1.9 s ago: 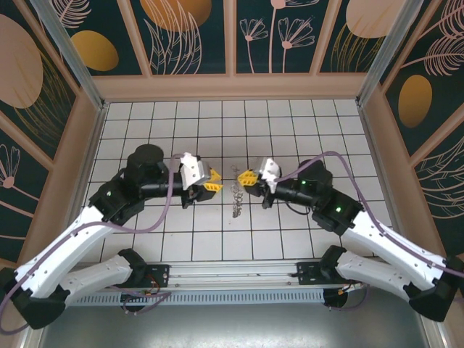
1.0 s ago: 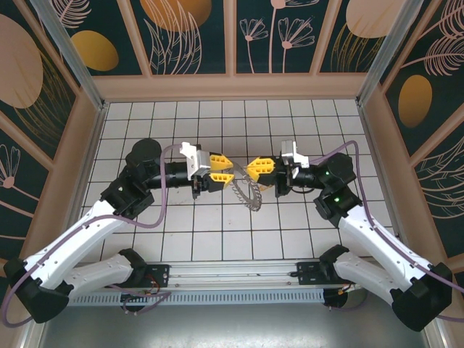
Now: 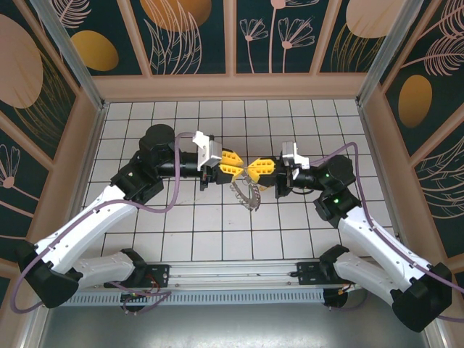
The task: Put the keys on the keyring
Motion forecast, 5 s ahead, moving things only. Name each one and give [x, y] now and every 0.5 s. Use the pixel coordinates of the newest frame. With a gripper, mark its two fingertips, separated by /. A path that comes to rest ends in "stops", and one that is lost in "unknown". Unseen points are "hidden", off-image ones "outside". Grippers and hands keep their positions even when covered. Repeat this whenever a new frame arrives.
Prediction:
large metal keyring with small rings: [245, 187] [244, 189] [244, 191] [246, 189] [244, 192] [241, 197] [233, 203] stops
robot's left gripper: [243, 163]/[243, 170] [243, 168]/[243, 172] [244, 171]/[244, 171] [243, 171]/[243, 171] [241, 175]/[241, 175] [237, 180]/[237, 180] [228, 191]/[228, 191] stops
robot's right gripper: [248, 169]/[248, 169] [248, 170]/[248, 170] [247, 173]/[248, 165] [264, 160]/[271, 147] [275, 149]/[288, 143] [272, 162]/[283, 161] [268, 179]/[278, 179] [268, 184]/[275, 184] [269, 185]/[273, 184] [269, 186]/[270, 186] [265, 177]/[265, 177]

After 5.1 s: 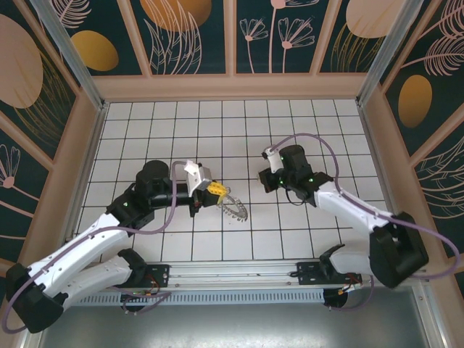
key with yellow tag: [261, 178] [241, 178] [238, 190] [233, 196] [232, 198] [234, 197] [234, 198] [234, 199] stops
robot's right gripper: [261, 175]/[261, 175] [249, 175]/[249, 175] [244, 188]/[244, 188] [236, 196]/[236, 196] [237, 195]/[237, 195] [238, 194]/[238, 194] [237, 195]/[237, 195] [237, 197]/[237, 197] stops

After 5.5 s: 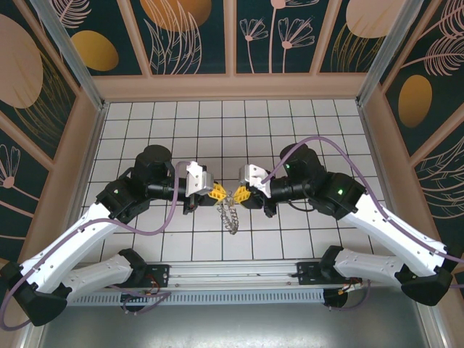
large metal keyring with small rings: [228, 211] [228, 212] [228, 212] [227, 212] [226, 211] [223, 212] [221, 210] [220, 207] [218, 202] stops
key with yellow tag: [231, 202] [231, 202] [231, 202] [233, 201] [238, 196] [253, 190] [263, 190] [269, 195] [272, 199] [273, 201] hidden
robot's left gripper: [226, 195]/[226, 195] [226, 195]/[226, 195] [226, 195]/[226, 196] [226, 195]/[226, 195] [223, 195]/[223, 196] [220, 195]/[220, 195] [219, 195]/[219, 195] [216, 193]/[216, 193] [211, 187]/[211, 187] stops
robot's right gripper: [235, 200]/[235, 200] [234, 200]/[234, 200] [234, 201]/[234, 201] [236, 198]/[236, 198] [242, 190]/[242, 190] [256, 185]/[256, 185] [270, 182]/[270, 182] [273, 186]/[273, 186] [274, 197]/[274, 197] [273, 206]/[273, 206] [273, 199]/[278, 199]

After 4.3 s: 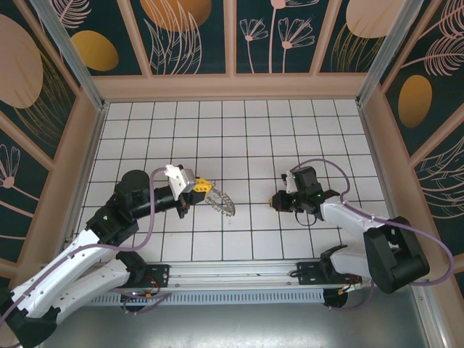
robot's right gripper: [273, 202]/[273, 202] [272, 203]/[276, 203] [275, 199]/[280, 200] [271, 202]/[275, 203] [269, 201]/[273, 201] [270, 202]/[273, 202] [272, 203]/[272, 203] [269, 197]/[269, 197] [271, 202]/[272, 202] [272, 197]/[279, 197] [270, 193]/[278, 193]

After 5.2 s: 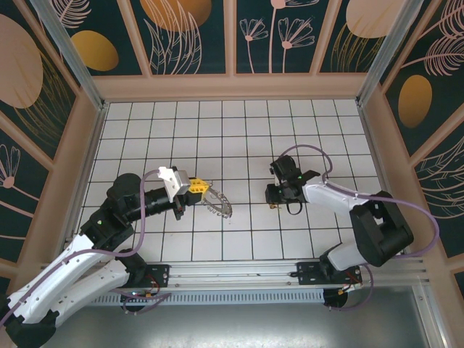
large metal keyring with small rings: [215, 201] [215, 202] [215, 202] [215, 202] [214, 202] [213, 202] [213, 202] [217, 207] [225, 213] [232, 212] [236, 209]
key with yellow tag: [273, 204] hidden hidden hidden hidden hidden hidden hidden [257, 173] [249, 175] [239, 188]
robot's left gripper: [208, 185]/[208, 185] [208, 185]/[208, 185] [207, 185]/[208, 185] [207, 186]/[207, 186] [206, 186]/[206, 186] [206, 186]/[206, 186] [205, 186]/[205, 186] [208, 188]/[208, 188] [219, 198]/[219, 198] [229, 194]/[229, 194] [229, 192]/[229, 192]
robot's right gripper: [270, 197]/[276, 197] [270, 201]/[274, 201] [272, 203]/[274, 202] [270, 203]/[274, 202] [269, 203]/[272, 203] [268, 207]/[271, 206] [268, 209]/[269, 209] [266, 196]/[266, 196] [259, 165]/[259, 165] [251, 160]/[251, 160] [241, 177]/[241, 177]

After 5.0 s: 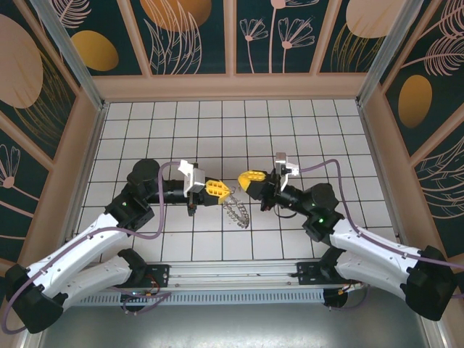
large metal keyring with small rings: [236, 209] [234, 210] [235, 209] [234, 209] [233, 211] [233, 212] [233, 212] [233, 213] [232, 215] [232, 217] [232, 219]
key with yellow tag: [239, 188] [235, 192] [236, 195] [236, 196] [237, 197] [237, 198] [236, 199] [237, 200] [237, 202] [236, 204] [236, 207]
robot's right gripper: [240, 177]/[240, 177] [236, 183]/[236, 183] [240, 187]/[240, 187] [238, 188]/[238, 188] [239, 188]/[239, 188] [239, 188]/[239, 188] [239, 190]/[239, 190] [238, 191]/[238, 191] [239, 193]/[239, 193] [238, 194]/[238, 194] [238, 200]/[238, 200]

